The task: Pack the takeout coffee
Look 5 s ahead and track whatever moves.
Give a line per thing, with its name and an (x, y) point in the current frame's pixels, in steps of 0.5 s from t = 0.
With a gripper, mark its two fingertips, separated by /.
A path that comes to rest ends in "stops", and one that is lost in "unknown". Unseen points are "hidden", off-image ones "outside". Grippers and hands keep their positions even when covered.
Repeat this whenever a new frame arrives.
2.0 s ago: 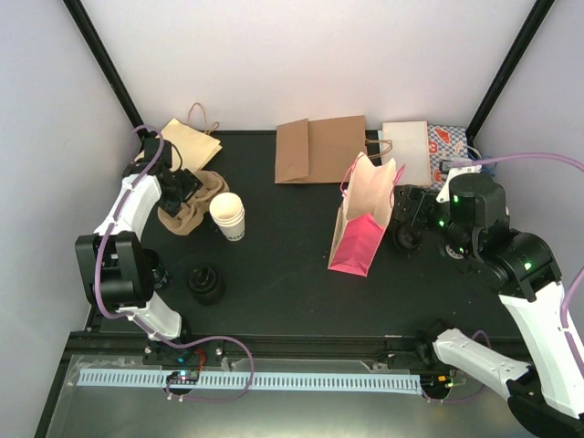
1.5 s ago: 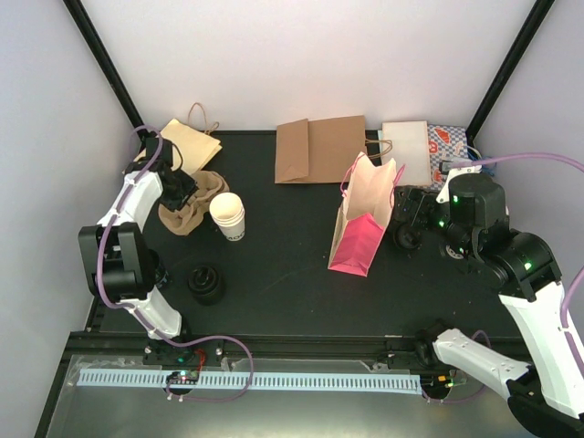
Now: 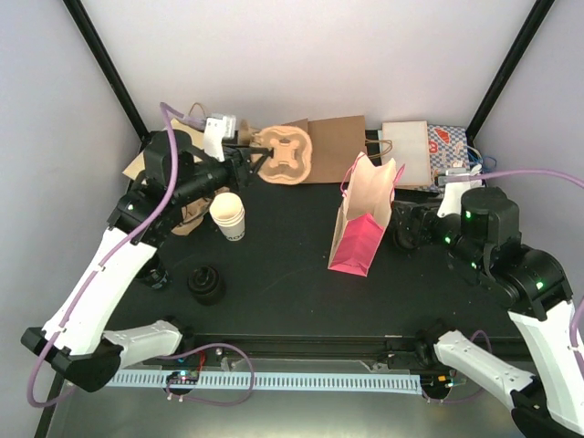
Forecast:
brown pulp cup carrier: (272, 151) (295, 161) (319, 171) (324, 174) (333, 167) (367, 168) (383, 165) (396, 166) (405, 168) (402, 163) (394, 159)
robot's left gripper: (259, 150)/(267, 152) (304, 153)/(311, 162) (309, 165)/(316, 176) (309, 168)/(315, 178) (318, 162)/(323, 172) (360, 164)/(363, 174) (374, 163)/(377, 175) (390, 161)/(393, 173) (395, 167)/(398, 179) (395, 159)/(398, 171) (378, 149)/(380, 162)
robot's right gripper: (393, 203)/(427, 201) (377, 194)/(411, 192) (391, 192)/(426, 191) (389, 193)/(423, 191) (388, 186)/(424, 186) (396, 185)/(432, 186) (410, 187)/(447, 190) (414, 195)/(451, 197) (421, 201)/(458, 203) (418, 199)/(456, 202) (401, 190)/(434, 190)

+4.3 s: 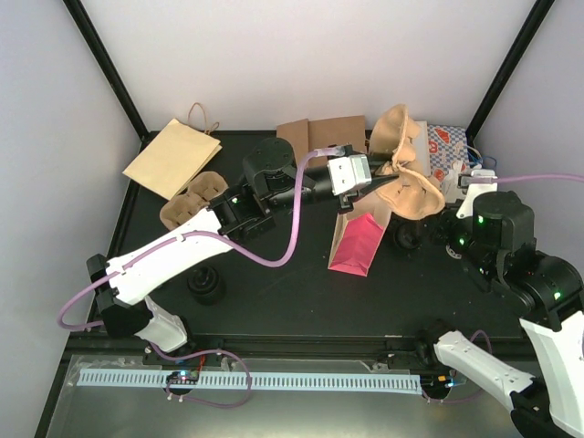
brown pulp cup carrier: (404, 165) (399, 160) (383, 158) (373, 158) (385, 167) (377, 173) (373, 176) (364, 180) (349, 185) (338, 190) (322, 195)
pink and cream paper bag: (362, 217) (362, 217) (362, 217) (363, 217) (364, 217) (363, 218) (361, 219) (355, 222) (353, 234) (352, 242) (336, 239)
robot's left gripper: (394, 164)/(397, 176) (387, 157)/(390, 170) (363, 147)/(365, 160) (362, 158)/(363, 171) (376, 167)/(376, 177) (370, 178)/(369, 187) (365, 185)/(363, 193) (357, 189)/(355, 197) (339, 186)/(338, 195) (338, 189)/(338, 198) (315, 191)/(315, 200)
robot's right gripper: (418, 199)/(456, 201) (409, 196)/(445, 197) (392, 177)/(420, 179) (399, 175)/(410, 177) (408, 178)/(412, 179) (409, 180)/(409, 180) (405, 181)/(405, 181) (391, 181)/(391, 181) (375, 182)/(375, 182) (379, 187)/(379, 187) (348, 181)/(348, 181)

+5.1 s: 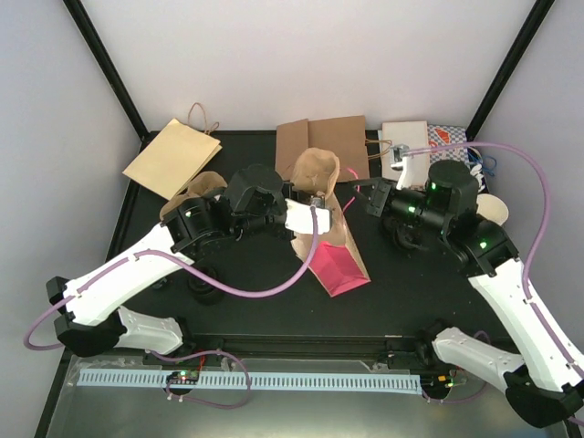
brown pulp cup carrier: (317, 196) (326, 205) (330, 212) (332, 219) (336, 225) (339, 231) (337, 233) (335, 233) (332, 233) (325, 235) (315, 235)
pink and cream paper bag: (330, 238) (333, 241) (332, 242) (332, 243) (336, 243) (337, 243) (334, 243) (332, 243) (329, 243) (322, 243) (312, 241)
robot's left gripper: (312, 196)/(313, 204) (323, 212)/(324, 222) (321, 212)/(323, 222) (325, 220)/(327, 230) (329, 225)/(330, 237) (330, 228)/(332, 242) (330, 225)/(333, 246) (329, 222)/(332, 236) (323, 224)/(326, 238) (325, 213)/(327, 254) (329, 209)/(328, 247)
robot's right gripper: (348, 184)/(348, 184) (359, 203)/(360, 203) (369, 196)/(370, 196) (368, 199)/(369, 199) (367, 199)/(369, 199) stops

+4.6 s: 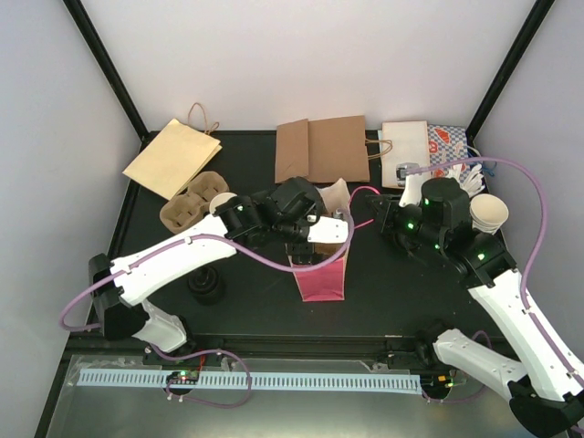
brown pulp cup carrier: (324, 235) (312, 235) (298, 235) (272, 231) stops
pink and cream paper bag: (320, 243) (311, 240) (298, 237) (272, 233) stops
robot's left gripper: (325, 213)/(326, 254) (329, 208)/(329, 247) (304, 180)/(320, 226) (271, 179)/(296, 222) (265, 182)/(291, 224) (251, 177)/(280, 216) (233, 171)/(269, 203) (211, 177)/(251, 198) (196, 187)/(237, 200) (202, 194)/(236, 204) (224, 195)/(247, 202)
robot's right gripper: (365, 199)/(367, 199) (358, 199)/(370, 199) (362, 177)/(391, 173) (414, 168)/(424, 161) (411, 169)/(412, 163) (392, 191)/(402, 186) (363, 208)/(379, 204) (344, 202)/(368, 204) (348, 185)/(381, 185) (357, 182)/(394, 177) (305, 195)/(328, 188)

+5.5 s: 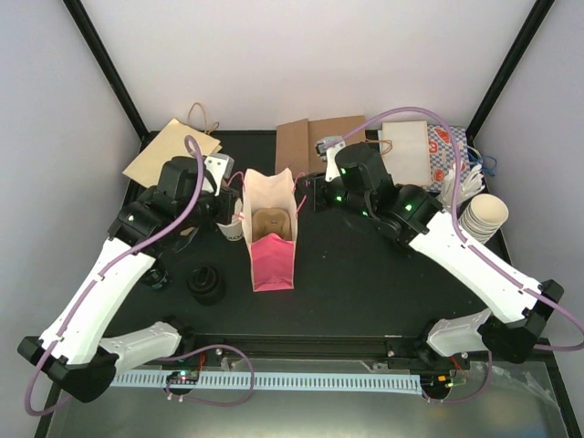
brown pulp cup carrier: (271, 231) (282, 225) (292, 218) (294, 216) (295, 213) (306, 227) (305, 230) (305, 226) (305, 226) (309, 237) (311, 251)
pink and cream paper bag: (271, 231) (281, 225) (291, 218) (293, 216) (294, 212) (307, 225) (302, 230) (302, 230) (304, 233) (307, 246) (308, 257)
robot's left gripper: (232, 194)/(237, 195) (249, 169)/(253, 170) (250, 180)/(273, 187) (261, 193)/(278, 199) (273, 189)/(273, 189) (288, 209)/(288, 209) (288, 208)/(288, 208) (287, 208)/(287, 208) (291, 216)/(291, 216) (293, 226)/(293, 226) (298, 232)/(298, 232)
robot's right gripper: (300, 181)/(305, 180) (328, 189)/(329, 189) (331, 197)/(332, 197) (331, 197)/(333, 196) (345, 204)/(361, 201) (358, 215)/(375, 206) (334, 228)/(344, 216) (316, 250)/(321, 237) (309, 289)/(312, 276) (309, 284)/(314, 270) (315, 267)/(322, 252)

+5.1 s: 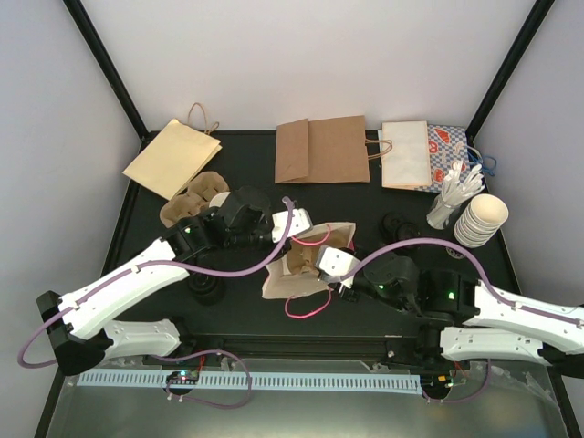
brown pulp cup carrier: (311, 255) (312, 255) (310, 253) (311, 253) (311, 253) (311, 255) (311, 259) (314, 258) (321, 255) (325, 255) hidden
pink and cream paper bag: (308, 260) (309, 261) (308, 258) (309, 258) (310, 258) (311, 259) (311, 263) (314, 265) (320, 268) (322, 273) (323, 276)
robot's left gripper: (299, 234)/(299, 234) (301, 235)/(301, 235) (298, 233)/(298, 233) (293, 229)/(293, 229) (298, 240)/(298, 240) (302, 246)/(302, 246) (304, 248)/(304, 248) (306, 248)/(306, 248) (305, 253)/(305, 253) (307, 261)/(307, 261) (303, 265)/(303, 265)
robot's right gripper: (317, 265)/(322, 252) (310, 256)/(314, 242) (310, 244)/(312, 238) (318, 271)/(318, 271) (319, 282)/(319, 282) (313, 276)/(313, 276) (315, 270)/(315, 270) (318, 276)/(318, 276) (326, 285)/(326, 285) (323, 284)/(323, 284) (328, 284)/(328, 284)

